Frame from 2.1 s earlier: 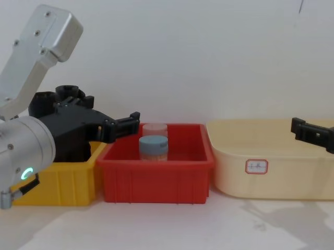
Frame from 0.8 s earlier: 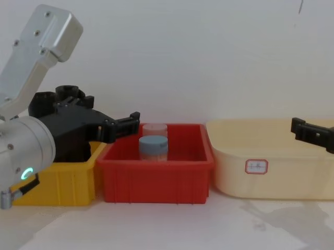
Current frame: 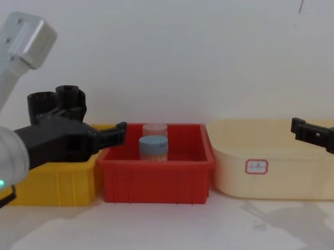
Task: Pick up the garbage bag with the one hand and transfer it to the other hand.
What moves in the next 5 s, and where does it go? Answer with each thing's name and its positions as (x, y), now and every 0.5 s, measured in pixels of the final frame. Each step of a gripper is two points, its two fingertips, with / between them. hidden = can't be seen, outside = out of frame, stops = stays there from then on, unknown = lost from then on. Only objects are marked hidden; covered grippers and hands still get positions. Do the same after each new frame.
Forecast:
black garbage bag roll: (47, 142) (47, 142) (47, 142) (47, 142) (47, 141) (49, 141) (54, 134) (71, 92) (105, 40) (144, 39) (175, 54)
left gripper: (123, 132)/(77, 115) (87, 133)/(40, 119) (55, 122)/(6, 109) (53, 121)/(8, 108) (65, 119)/(26, 107) (71, 116)/(42, 106) (71, 107)/(52, 99) (85, 59)/(67, 54) (115, 1)/(97, 0) (152, 3)/(136, 3) (188, 16)/(172, 15)
right gripper: (295, 126)/(333, 115) (295, 126)/(333, 115) (295, 126)/(333, 115) (295, 126)/(333, 115) (295, 126)/(333, 115) (295, 126)/(333, 115) (295, 126)/(333, 115) (295, 126)/(333, 115) (293, 125)/(333, 114) (280, 117)/(326, 105) (242, 100)/(286, 88)

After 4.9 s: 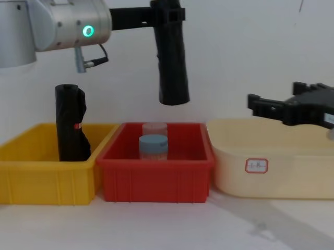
black garbage bag roll: (170, 52) (194, 58) (208, 61) (214, 60) (220, 59) (222, 58) (222, 58) (222, 58) (224, 56) (227, 54) (250, 58)
left gripper: (183, 14)/(167, 13) (207, 21)/(192, 20) (222, 23)/(207, 22) (228, 21)/(213, 20) (232, 20)/(216, 19) (232, 20)/(217, 19) (232, 20)/(217, 19) (232, 20)/(217, 19) (234, 20)/(216, 19) (239, 19)/(212, 19) (234, 15)/(199, 15)
right gripper: (250, 102)/(296, 90) (213, 94)/(254, 82) (198, 93)/(237, 80) (204, 98)/(241, 84) (209, 100)/(245, 87) (210, 100)/(247, 87) (209, 95)/(246, 83) (207, 86)/(240, 76) (211, 81)/(232, 75) (215, 79)/(234, 73) (238, 81)/(256, 76)

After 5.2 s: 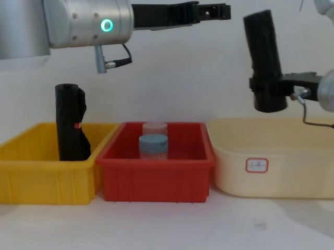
black garbage bag roll: (264, 61) (293, 81) (301, 113) (291, 149) (283, 155) stops
left gripper: (229, 12)/(191, 12) (197, 17)/(160, 16) (164, 37)/(131, 36) (143, 55)/(113, 53) (137, 60)/(107, 58) (135, 62)/(105, 60) stops
right gripper: (252, 84)/(269, 79) (282, 103)/(300, 96) (296, 117)/(321, 105) (296, 124)/(332, 105) (287, 128)/(321, 110) (259, 131)/(291, 117) (227, 120)/(257, 109) (204, 113)/(233, 101) (182, 120)/(208, 109) (164, 132)/(188, 120) (153, 139)/(175, 126)

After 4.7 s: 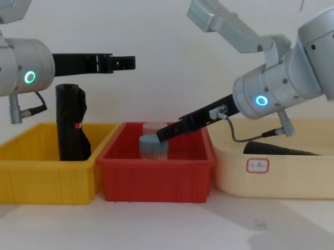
black garbage bag roll: (284, 155) (284, 155) (284, 155) (284, 155) (284, 155) (285, 155) (288, 155) (294, 155) stops
blue-lidded toothpick jar: (153, 159) (153, 159) (153, 159) (153, 159) (154, 160) (175, 143) (217, 111) (259, 108) (261, 154) (257, 160) (257, 160)
red plastic bin: (156, 162) (156, 162) (156, 162) (156, 162) (156, 162) (157, 162) (162, 162) (169, 162) stops
clear toothpick jar: (155, 145) (155, 145) (155, 145) (155, 145) (155, 145) (155, 144) (159, 144) (164, 145) stops
beige plastic tub: (285, 158) (285, 158) (285, 158) (285, 158) (285, 158) (285, 158) (290, 157) (297, 158) stops
right gripper: (159, 136)/(181, 124) (148, 141)/(171, 128) (138, 146)/(160, 132) (135, 150)/(152, 138) (138, 153)/(149, 144) (161, 135)/(172, 127) (203, 100)/(214, 95) (258, 68)/(274, 63) (277, 72)/(301, 67) (262, 91)/(294, 86) (246, 107)/(284, 97)

